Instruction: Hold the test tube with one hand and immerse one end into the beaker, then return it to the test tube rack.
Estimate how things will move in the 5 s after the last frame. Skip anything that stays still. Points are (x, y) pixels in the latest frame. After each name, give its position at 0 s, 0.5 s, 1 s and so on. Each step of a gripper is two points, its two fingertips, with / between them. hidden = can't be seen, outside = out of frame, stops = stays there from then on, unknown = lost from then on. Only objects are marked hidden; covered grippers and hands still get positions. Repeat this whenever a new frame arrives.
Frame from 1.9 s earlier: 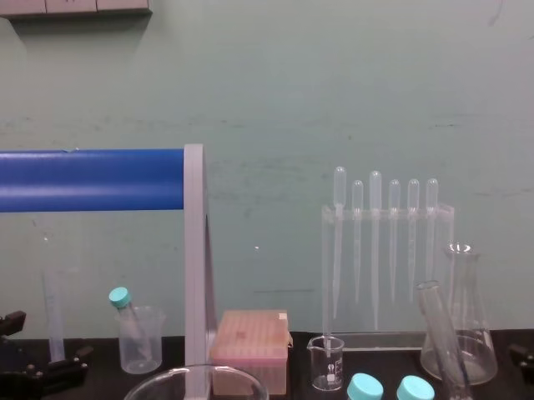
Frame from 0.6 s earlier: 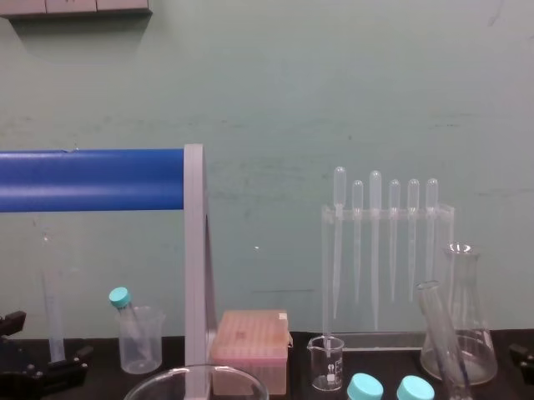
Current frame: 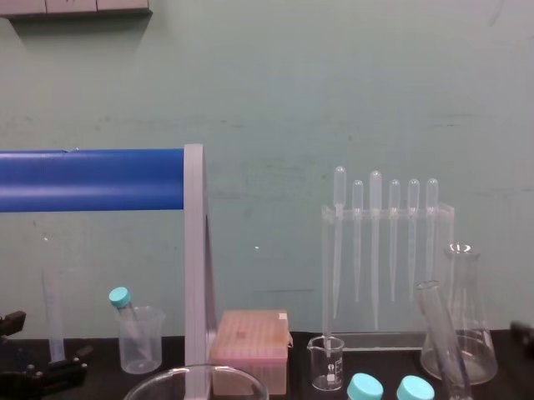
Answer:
glass test tube: (457, 391) (457, 391) (457, 391) (457, 391) (457, 391) (457, 391) (458, 390) (460, 389) (448, 343) (432, 286) (416, 229)
right gripper: (515, 332)/(532, 302) (482, 212)/(532, 187) (441, 269)/(484, 237) (400, 325)/(436, 288) (398, 331)/(437, 295) (398, 332)/(438, 299) (402, 328)/(435, 302) (411, 322)/(426, 306) (406, 271)/(419, 259) (398, 208)/(413, 200) (390, 145)/(406, 141)

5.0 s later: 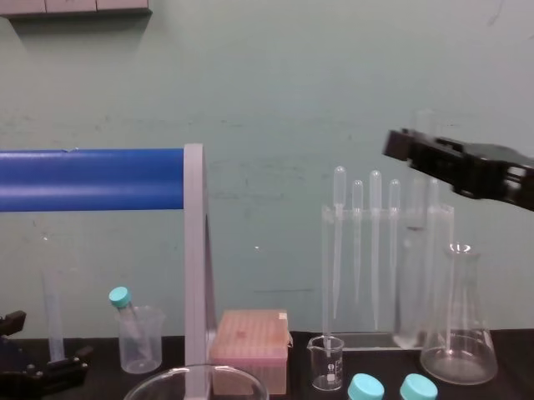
glass test tube: (416, 229) (390, 230) (370, 231) (371, 231) (356, 228) (281, 215) (216, 222) (194, 297) (192, 321) (190, 345) (188, 360)
right gripper: (390, 145)/(406, 141) (367, 147)/(382, 144) (348, 149)/(363, 147) (349, 148)/(364, 146) (334, 143)/(350, 141) (256, 115)/(274, 116) (186, 113)/(204, 115) (153, 202)/(165, 195) (149, 227)/(161, 219) (145, 252)/(156, 242) (142, 268)/(153, 257)

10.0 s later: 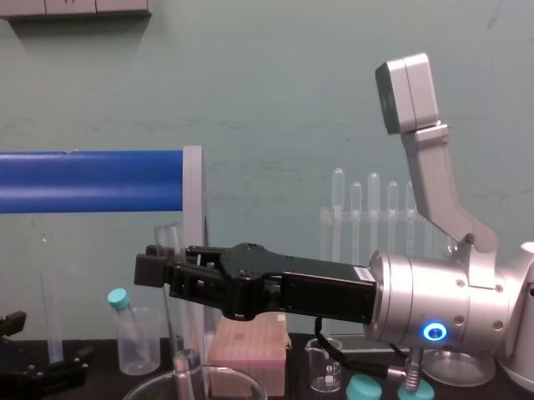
glass test tube: (188, 361) (188, 361) (188, 361) (188, 361) (190, 335) (195, 293) (199, 250) (310, 200) (439, 177) (493, 261) (486, 283)
right gripper: (141, 270)/(152, 258) (141, 270)/(152, 258) (141, 270)/(152, 258) (141, 270)/(152, 258) (147, 241)/(158, 230) (156, 191)/(169, 184) (166, 142)/(180, 137) (283, 99)/(298, 95) (414, 84)/(430, 81) (459, 171)/(472, 165) (450, 196)/(462, 190)

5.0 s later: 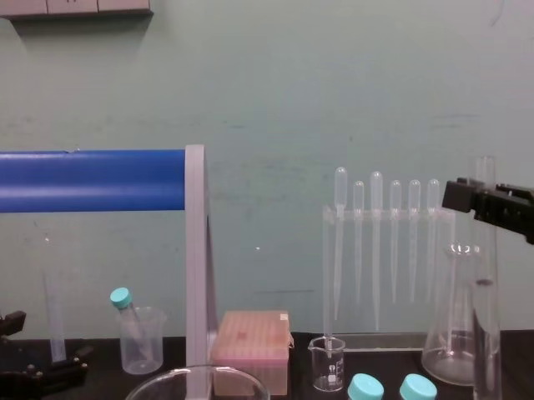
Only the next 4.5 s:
glass test tube: (486, 283) (479, 301) (473, 331) (470, 354) (473, 366) (475, 371) (469, 386) stops
right gripper: (450, 196)/(462, 190) (441, 214)/(454, 208) (433, 245)/(445, 239) (430, 270)/(440, 263) (433, 284)/(444, 276) (433, 289)/(445, 280) (425, 292)/(450, 276) (422, 282)/(455, 266) (476, 258)/(500, 242) (516, 242)/(532, 227)

